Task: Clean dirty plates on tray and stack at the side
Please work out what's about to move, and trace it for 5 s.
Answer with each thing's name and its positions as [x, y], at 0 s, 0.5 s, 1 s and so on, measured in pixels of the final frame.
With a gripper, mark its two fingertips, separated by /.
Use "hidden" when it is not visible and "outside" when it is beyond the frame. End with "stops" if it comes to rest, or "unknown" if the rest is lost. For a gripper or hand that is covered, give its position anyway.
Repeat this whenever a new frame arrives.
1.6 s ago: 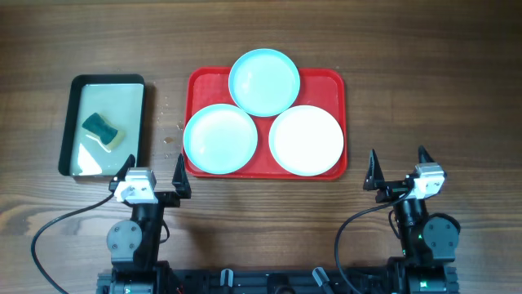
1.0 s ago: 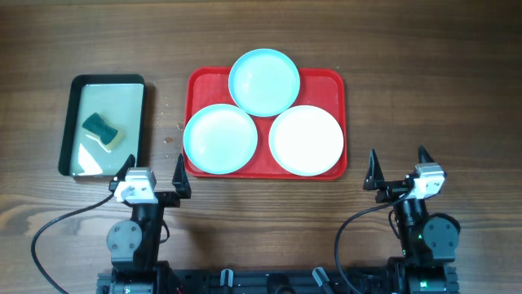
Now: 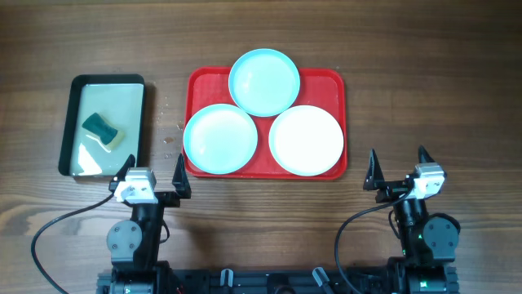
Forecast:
robot's left gripper: [135, 155]/[179, 155] [156, 142]/[201, 162] [102, 106]/[159, 111] [98, 85]/[140, 64] [77, 127]/[105, 97] [86, 143]/[112, 115] [89, 138]/[109, 116] [90, 141]/[112, 117] [109, 134]/[110, 133] [120, 144]/[126, 135] [106, 147]/[128, 118]

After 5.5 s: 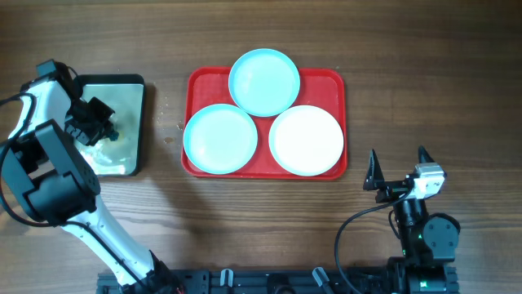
green and yellow sponge: [104, 131] [89, 107] [101, 121] [168, 123] [219, 127] [225, 140] [227, 140] stops
robot's left gripper: [114, 134]/[114, 134] [98, 112]/[98, 112] [109, 126]/[109, 126] [127, 78]/[127, 78] [232, 130]/[232, 130] [218, 144]/[238, 139] [177, 126]/[207, 111] [174, 130]/[209, 113] [174, 129]/[209, 111] [177, 133]/[211, 116] [205, 139]/[235, 126]
robot's right gripper: [373, 150]/[418, 147] [373, 150]/[418, 147] [373, 150]/[418, 147] [373, 150]/[418, 147] [373, 150]/[418, 147] [371, 150]/[415, 145] [359, 140]/[400, 122] [298, 82]/[305, 79] [250, 115]/[258, 113] [254, 126]/[258, 125] [252, 128]/[256, 127]

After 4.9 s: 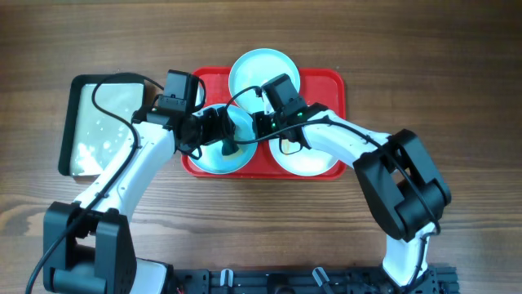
green and yellow sponge: [229, 140] [231, 140] [232, 140] [214, 144] [209, 136] [209, 135] [204, 143] [205, 148] [194, 145] [150, 138] [132, 136]
light blue plate: [221, 139] [222, 139] [223, 139] [222, 139] [221, 139] [221, 139] [220, 139] [220, 139] [222, 133] [221, 100] [225, 86]
robot's left gripper: [202, 140]/[232, 127] [211, 142]/[232, 133] [225, 136]/[231, 133] [215, 142]/[215, 142] [189, 128]/[189, 128] [216, 130]/[216, 130] [194, 139]/[194, 139] [217, 144]/[218, 144] [184, 125]/[184, 125] [115, 122]/[115, 122] [117, 124]/[117, 124]
robot's right gripper: [254, 126]/[258, 126] [254, 128]/[254, 128] [254, 128]/[254, 128] [253, 128]/[254, 128] [253, 128]/[254, 128] [253, 128]/[254, 128] [252, 128]/[253, 128] [252, 129]/[253, 129] [255, 128]/[255, 128] [253, 75]/[254, 75] [246, 62]/[246, 62]

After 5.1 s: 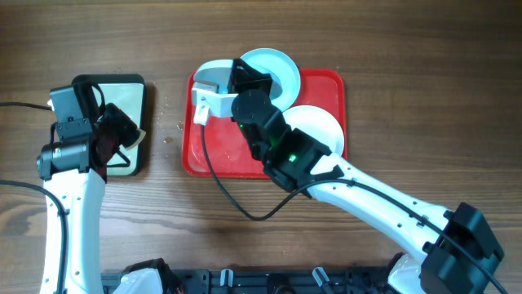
green and yellow sponge: [132, 136] [132, 136] [132, 136] [132, 136] [132, 136] [132, 136] [133, 135] [156, 133] [201, 128] [220, 126] [210, 126]
light blue plate: [228, 86] [255, 92] [407, 72] [389, 92] stops
pale teal plate: [264, 82] [264, 82] [264, 82] [264, 82] [264, 82] [261, 85] [230, 117] [226, 123] [223, 132] [223, 129] [222, 128]
robot's left gripper: [117, 124]/[117, 124] [117, 125]/[117, 125] [117, 125]/[117, 125] [117, 125]/[117, 125] [118, 125]/[118, 125] [118, 126]/[118, 125] [118, 125]/[118, 125] [140, 121]/[140, 121] [205, 122]/[206, 122] [216, 124]/[216, 124] [195, 124]/[195, 124]
robot's right gripper: [235, 61]/[235, 60] [286, 61]/[286, 61] [436, 92]/[437, 92] [397, 79]/[415, 95] [290, 70]/[314, 71] [286, 82]/[291, 82] [263, 103]/[269, 101] [251, 114]/[251, 114] stops

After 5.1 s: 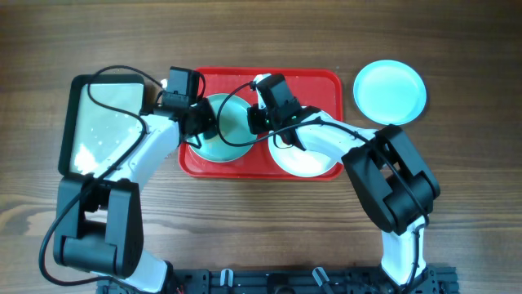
green and yellow sponge: [209, 126] [215, 141] [177, 133] [150, 135] [144, 141] [144, 142] [145, 143] [145, 143] [145, 143] [146, 140] [149, 134]
pale teal plate: [222, 127] [223, 128] [226, 119] [229, 91] [231, 81] [289, 82] [385, 78] [390, 91] stops
white plate: [305, 141] [305, 141] [305, 141] [305, 141] [305, 141] [305, 141] [305, 141] [305, 141] [305, 141] [299, 138] [283, 131]
robot's left gripper: [206, 119]/[206, 119] [210, 138]/[210, 138] [171, 120]/[171, 120] [131, 130]/[131, 130] stops
robot's right gripper: [252, 113]/[252, 113] [252, 113]/[253, 113] [256, 110]/[256, 109] [241, 58]/[241, 58] [220, 55]/[220, 55] [334, 52]/[334, 52] [443, 89]/[444, 89] [382, 82]/[400, 92] [324, 121]/[342, 119] [320, 129]/[335, 130] [311, 139]/[323, 139]

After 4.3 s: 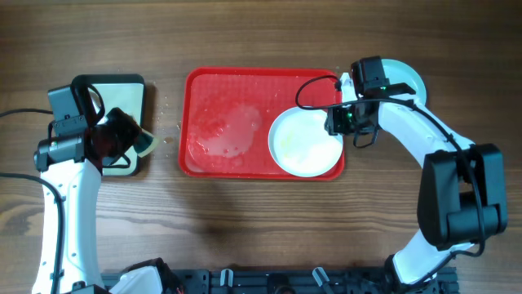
green and yellow sponge: [145, 143] [148, 137] [150, 130] [153, 124] [210, 121] [221, 120] [239, 117] [263, 114] [240, 113] [260, 98] [228, 92]
white plate: [305, 141] [289, 134] [274, 127] [258, 120] [260, 117] [263, 115] [264, 116] stops
robot's left gripper: [132, 131]/[132, 130] [132, 130]/[132, 130] [132, 130]/[132, 130] [148, 119]/[148, 119] [213, 113]/[214, 113] [218, 115]/[218, 115] [247, 108]/[247, 107] [262, 112]/[262, 112] [223, 100]/[223, 100] [268, 104]/[268, 104] [239, 101]/[239, 101]
robot's right gripper: [326, 127]/[342, 126] [304, 137]/[320, 136] [306, 148]/[315, 148] [291, 110]/[291, 110] [287, 106]/[297, 104] [293, 106]/[300, 104] [296, 106]/[297, 106] [297, 108]/[297, 108] stops

